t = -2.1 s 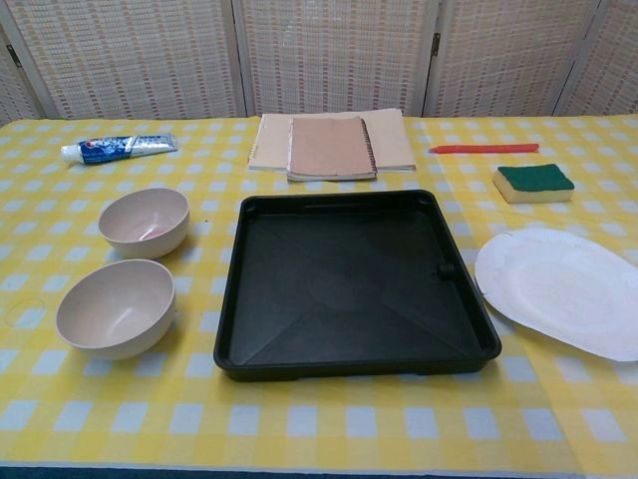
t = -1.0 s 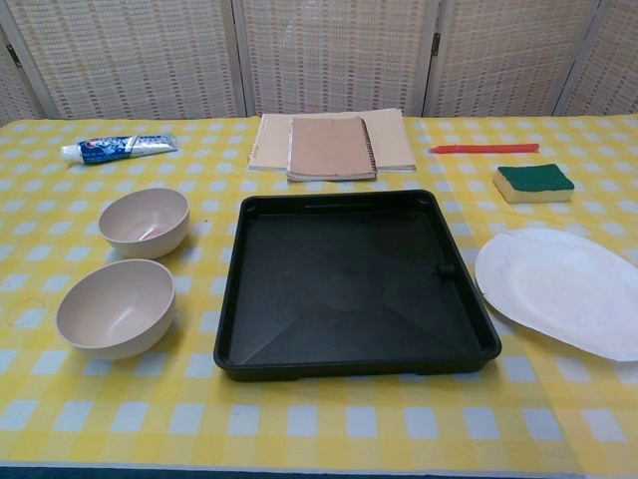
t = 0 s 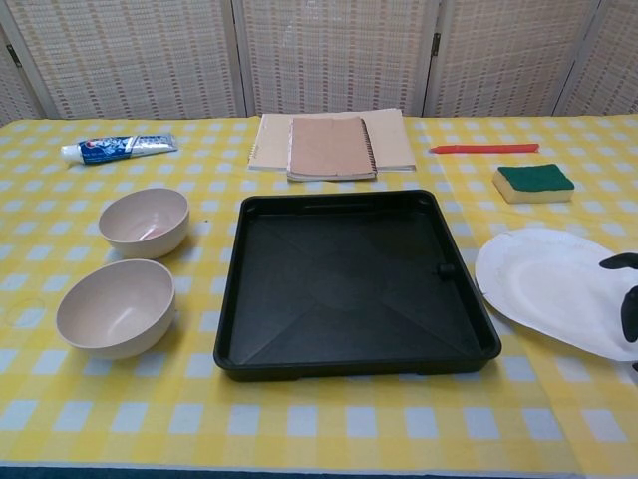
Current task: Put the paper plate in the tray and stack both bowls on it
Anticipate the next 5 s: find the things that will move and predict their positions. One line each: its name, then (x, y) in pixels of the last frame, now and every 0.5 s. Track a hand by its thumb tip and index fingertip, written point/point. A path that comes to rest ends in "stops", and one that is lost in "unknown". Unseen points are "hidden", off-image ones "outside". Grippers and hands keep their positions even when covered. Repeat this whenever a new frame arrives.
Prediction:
white paper plate: (568, 294) (567, 293) (566, 275) (551, 210) (480, 167) (366, 225) (337, 254) (339, 268) (340, 273) stops
right robot hand: (633, 365)/(632, 340) (618, 360)/(621, 342) (622, 327)/(628, 318) (613, 249)/(621, 241) (536, 216)/(544, 205) (416, 266)/(416, 255) (385, 289)/(356, 257) (417, 306)/(343, 217) outside outside outside

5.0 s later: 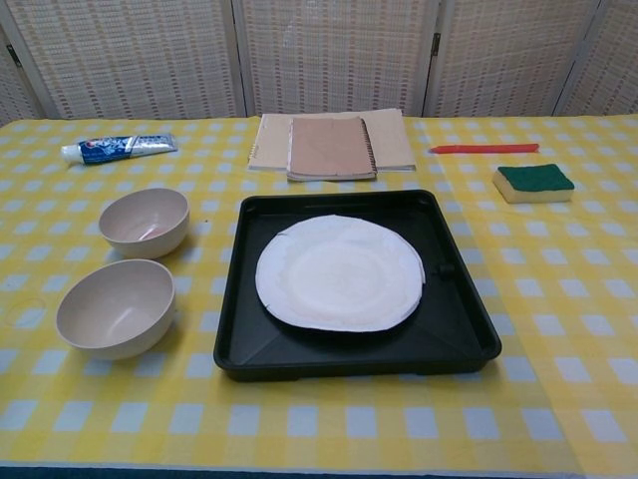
beige bowl: (117, 309) (117, 309) (117, 309) (117, 305) (128, 279) (164, 242) (263, 233) (331, 245) (343, 248) (340, 241) (352, 238)
left robot hand: outside (15, 352)/(39, 303) (63, 349)/(81, 315) (88, 353)/(97, 327) (103, 325)/(101, 307) (140, 290)/(139, 272) (241, 278)/(244, 263) (313, 290)/(315, 275) (333, 291)/(337, 276) (331, 292)/(357, 226) (285, 276)/(324, 188)

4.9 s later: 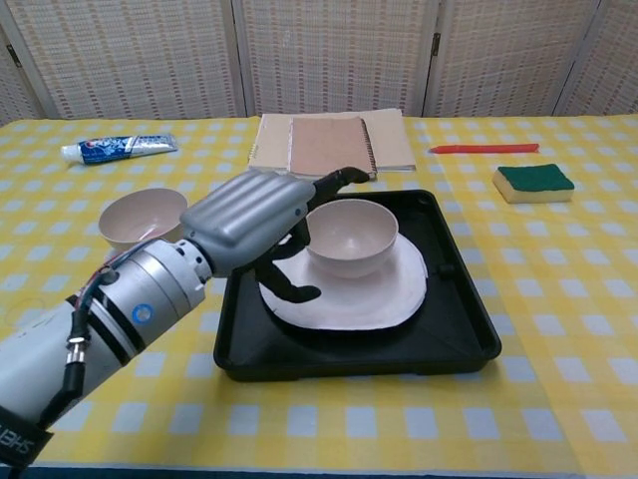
beige bowl with pink mark: (145, 224) (145, 224) (145, 224) (145, 224) (159, 222) (175, 204) (248, 160) (311, 182) (351, 209) (346, 227) (351, 227)
left robot hand: (319, 292)/(367, 178) (202, 238)/(219, 213) (150, 239)/(167, 216) (132, 252)/(149, 229) (135, 247)/(137, 236) (148, 230)/(150, 218) (216, 187)/(218, 175) (281, 209)/(284, 196) (318, 236)/(322, 224) (316, 256)/(319, 239) (309, 263)/(348, 168)

